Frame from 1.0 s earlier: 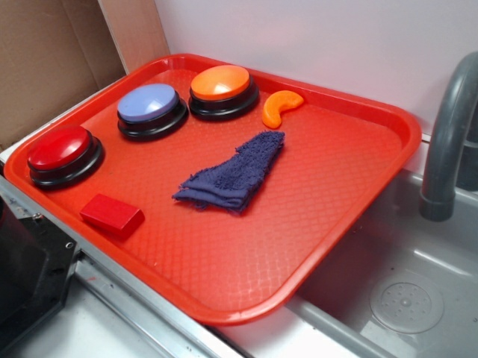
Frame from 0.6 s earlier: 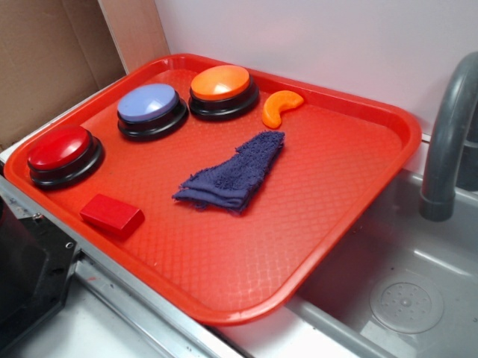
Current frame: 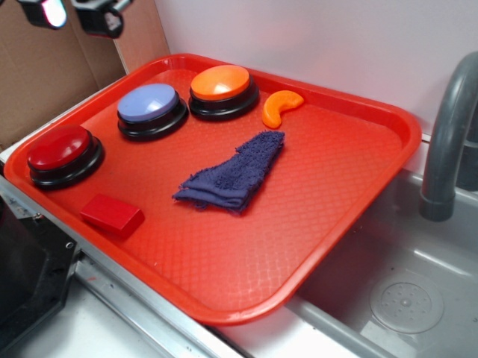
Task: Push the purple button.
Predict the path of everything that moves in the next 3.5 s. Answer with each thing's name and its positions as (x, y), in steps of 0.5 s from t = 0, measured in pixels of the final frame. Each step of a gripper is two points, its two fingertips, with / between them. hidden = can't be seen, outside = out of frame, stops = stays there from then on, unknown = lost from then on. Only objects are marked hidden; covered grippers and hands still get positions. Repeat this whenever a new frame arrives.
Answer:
robot's right gripper: (63, 28)/(109, 35) (111, 59)/(153, 68) (122, 94)/(161, 106) (134, 93)/(173, 105) (140, 99)/(177, 112) (113, 87)/(150, 98) (83, 53)/(123, 62) (74, 41)/(114, 48)

